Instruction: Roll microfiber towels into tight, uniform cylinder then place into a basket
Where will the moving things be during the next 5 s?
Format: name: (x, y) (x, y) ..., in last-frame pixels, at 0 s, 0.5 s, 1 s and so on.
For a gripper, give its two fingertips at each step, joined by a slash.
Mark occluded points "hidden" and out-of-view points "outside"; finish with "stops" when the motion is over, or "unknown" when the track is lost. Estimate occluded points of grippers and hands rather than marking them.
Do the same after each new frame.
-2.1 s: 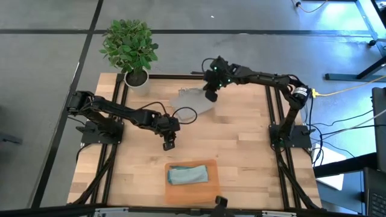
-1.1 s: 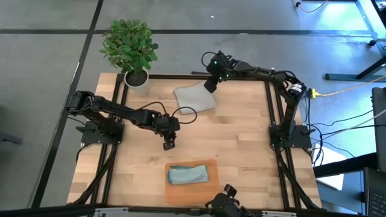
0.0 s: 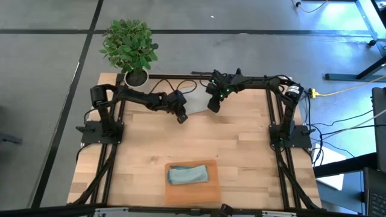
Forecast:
gray microfiber towel: (194, 98) (195, 116) (194, 118) (192, 119) (190, 121) (192, 125) (193, 127) (193, 127) (193, 128) stops
robot's left gripper: (185, 110)/(185, 111) (188, 130)/(189, 132) (187, 111)/(188, 112) (180, 109)/(181, 110) (179, 113)/(180, 115) (181, 122)/(181, 123) (183, 133)/(184, 135) (184, 121)/(184, 122) (183, 122)/(183, 124) (183, 128)/(183, 130) (183, 121)/(184, 122)
robot's right gripper: (208, 106)/(210, 101) (212, 107)/(214, 102) (214, 118)/(215, 113) (210, 125)/(211, 120) (209, 132)/(209, 127) (207, 124)/(208, 119) (204, 112)/(206, 107) (206, 117)/(206, 111) (206, 131)/(206, 125) (207, 121)/(208, 115) (211, 138)/(208, 132)

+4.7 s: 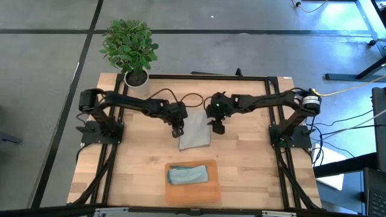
gray microfiber towel: (194, 130) (194, 130) (194, 130) (194, 130) (194, 130) (194, 130) (193, 128) (192, 127) (191, 125) (189, 123) (189, 120)
robot's left gripper: (183, 124)/(183, 126) (183, 123)/(183, 125) (183, 125)/(183, 127) (183, 126)/(183, 128) (182, 127)/(182, 131) (181, 131)/(180, 136) (181, 133)/(180, 137) (180, 137)/(179, 142) (180, 134)/(180, 139) (182, 133)/(182, 137) (185, 136)/(185, 140)
robot's right gripper: (207, 124)/(207, 117) (210, 143)/(207, 136) (210, 145)/(207, 138) (210, 145)/(206, 138) (210, 145)/(206, 138) (210, 147)/(205, 139) (209, 146)/(205, 139) (207, 143)/(205, 141) (203, 136)/(202, 135) (199, 129)/(199, 129) (198, 129)/(198, 128)

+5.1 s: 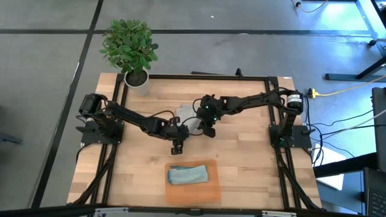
robot's right gripper: (198, 128)/(198, 128) (198, 128)/(198, 128) (198, 128)/(198, 128) (197, 129)/(197, 129) (197, 129)/(197, 129) (198, 130)/(198, 130) (202, 131)/(202, 131) (205, 140)/(205, 140) (204, 137)/(204, 136) (204, 135)/(204, 135) (203, 133)/(203, 132)

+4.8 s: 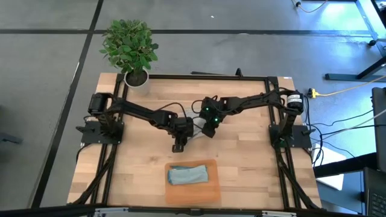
robot's left gripper: (187, 139)/(187, 142) (185, 138)/(185, 141) (183, 138)/(183, 141) (183, 140)/(183, 140) (180, 143)/(180, 143) (182, 132)/(182, 132) (180, 138)/(180, 138) (181, 137)/(181, 137) (183, 136)/(183, 136) (184, 129)/(184, 129) (187, 125)/(187, 125)
robot's right gripper: (203, 133)/(203, 133) (203, 133)/(203, 132) (203, 132)/(203, 132) (204, 133)/(204, 132) (205, 135)/(205, 135) (203, 125)/(204, 125) (203, 131)/(204, 131) (204, 128)/(204, 128) stops

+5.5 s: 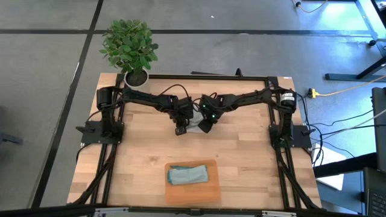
robot's left gripper: (186, 126)/(186, 126) (185, 124)/(185, 124) (184, 122)/(184, 122) (185, 124)/(185, 124) (185, 124)/(185, 124) (184, 119)/(184, 121) (183, 117)/(183, 119) (184, 130)/(184, 133) (187, 117)/(186, 120) (185, 119)/(185, 121) (182, 122)/(182, 123)
robot's right gripper: (203, 127)/(204, 126) (206, 116)/(208, 114) (206, 131)/(206, 129) (200, 130)/(199, 127) (202, 126)/(202, 123) (201, 125)/(202, 122) (201, 125)/(202, 122) (201, 125)/(202, 123) (201, 126)/(202, 123) (202, 125)/(202, 122) (206, 132)/(205, 129)

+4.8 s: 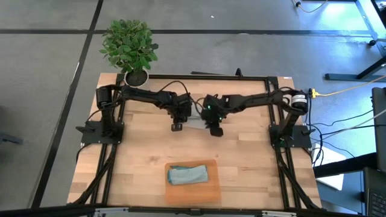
robot's left gripper: (182, 122)/(182, 123) (182, 122)/(182, 123) (182, 122)/(182, 123) (182, 123)/(182, 124) (183, 120)/(183, 123) (184, 114)/(184, 117) (180, 128)/(179, 131) (179, 128)/(179, 131) (179, 120)/(178, 123) stops
robot's right gripper: (206, 128)/(206, 124) (204, 131)/(202, 125) (204, 131)/(202, 123) (203, 126)/(203, 125) (203, 127)/(203, 126) (203, 127)/(203, 127) (204, 127)/(203, 127) (202, 126)/(202, 126) (202, 129)/(202, 128) (203, 122)/(203, 122) (204, 116)/(204, 116)

